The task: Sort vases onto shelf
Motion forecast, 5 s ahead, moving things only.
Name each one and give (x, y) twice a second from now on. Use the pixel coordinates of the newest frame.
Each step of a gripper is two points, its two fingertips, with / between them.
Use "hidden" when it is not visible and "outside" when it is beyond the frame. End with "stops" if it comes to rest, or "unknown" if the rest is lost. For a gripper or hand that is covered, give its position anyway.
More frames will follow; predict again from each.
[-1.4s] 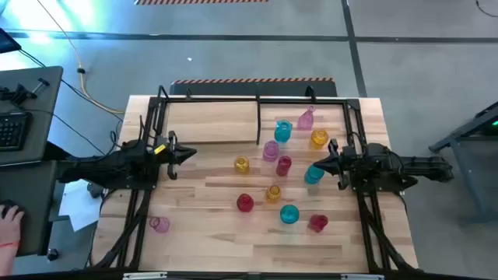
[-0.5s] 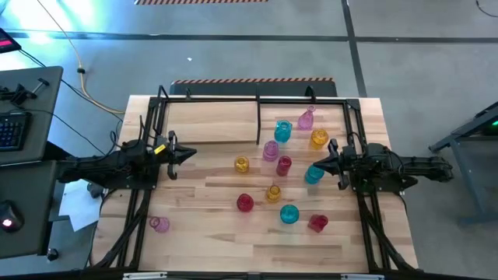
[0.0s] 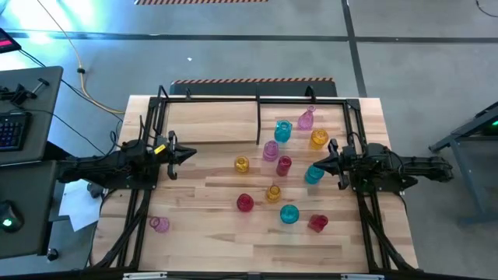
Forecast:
robot's left gripper: (197, 152)/(197, 152) (197, 152)/(197, 152) (197, 152)/(197, 152) (197, 152)/(197, 152) (197, 152)/(197, 152) (197, 152)/(197, 152) (197, 152)/(197, 152) (197, 152)/(197, 152) (196, 147)/(196, 147) (189, 130)/(189, 130) (182, 105)/(182, 106)
robot's right gripper: (314, 165)/(314, 165) (314, 165)/(314, 165) (314, 165)/(314, 165) (314, 165)/(314, 165) (314, 165)/(314, 165) (315, 162)/(315, 162) (345, 146)/(345, 146) (318, 126)/(318, 126) (275, 106)/(275, 106) (270, 90)/(270, 90) (280, 82)/(280, 82)

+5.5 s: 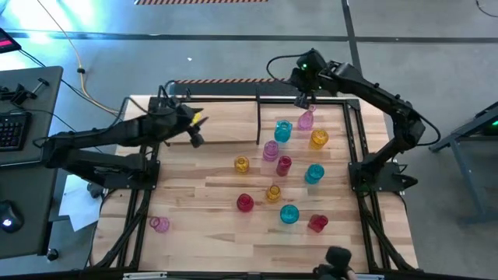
robot's right gripper: (299, 84)/(299, 84) (301, 84)/(302, 83) (302, 86)/(305, 80) (308, 97)/(314, 86) (305, 108)/(312, 99) (304, 110)/(312, 102) (302, 116)/(310, 109) stops

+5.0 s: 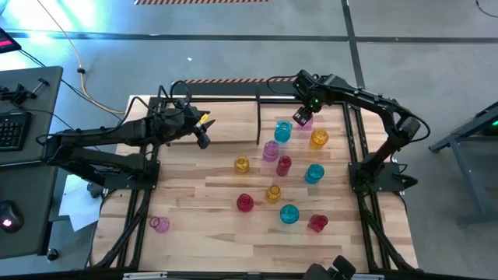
pink tapered glass vase: (307, 119) (307, 118) (303, 111) (293, 92) (268, 90) (239, 106) (244, 100) (242, 106) (241, 109) stops
robot's left gripper: (210, 112)/(215, 120) (210, 112)/(215, 120) (210, 113)/(215, 120) (209, 114)/(214, 121) (204, 115)/(209, 123) (188, 112)/(193, 119) stops
robot's right gripper: (303, 115)/(308, 109) (308, 111)/(308, 110) (306, 103)/(307, 103) (302, 84)/(302, 84) (282, 82)/(282, 82) (250, 96)/(250, 96) (249, 91)/(249, 91) (248, 96)/(248, 96) (246, 101)/(246, 101) stops

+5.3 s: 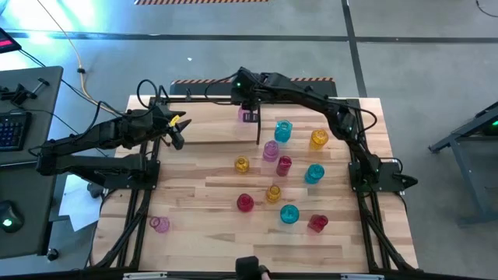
robot's right gripper: (243, 103)/(243, 99) (242, 100)/(242, 96) (243, 97)/(243, 93) (245, 110)/(245, 110) (245, 109)/(245, 109) (241, 108)/(241, 108) (243, 103)/(243, 103) (242, 107)/(242, 107) (240, 118)/(240, 118) (241, 116)/(241, 116) (243, 110)/(243, 110)

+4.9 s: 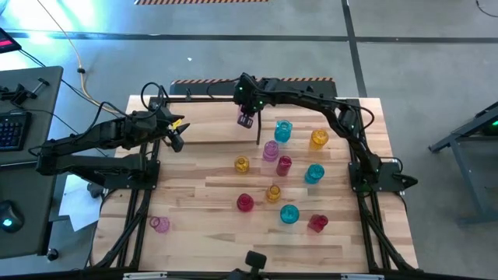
robot's left gripper: (184, 117)/(189, 123) (184, 117)/(189, 124) (185, 118)/(189, 124) (186, 120)/(190, 127) (185, 121)/(190, 127) (185, 120)/(190, 127) (185, 120)/(190, 127) (185, 120)/(190, 127) (185, 120)/(190, 126) (188, 120)/(192, 127) (197, 122)/(201, 129)
robot's right gripper: (243, 110)/(243, 110) (242, 111)/(242, 111) (229, 111)/(229, 111) (230, 106)/(230, 106) (236, 102)/(236, 102) (233, 109)/(233, 109) (243, 115)/(243, 115) (243, 114)/(243, 114) (232, 105)/(232, 104) (280, 89)/(280, 89) (291, 118)/(294, 111)

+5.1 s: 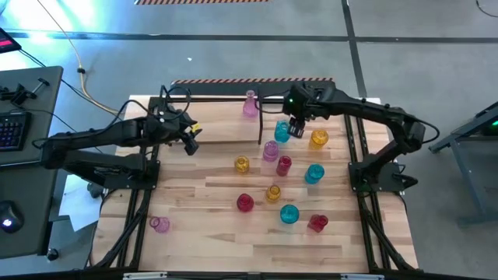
teal glass vase: (283, 131) (283, 131) (283, 131) (283, 131) (285, 129) (289, 119) (278, 106) (243, 123) (237, 126) stops
robot's right gripper: (291, 121)/(294, 112) (283, 127)/(285, 119) (282, 130)/(284, 121) (280, 133)/(283, 125) (283, 129)/(284, 127) (291, 116)/(291, 115) (280, 98)/(280, 98) (244, 121)/(244, 121) (234, 119)/(234, 119) (235, 120)/(235, 120) (239, 120)/(239, 119)

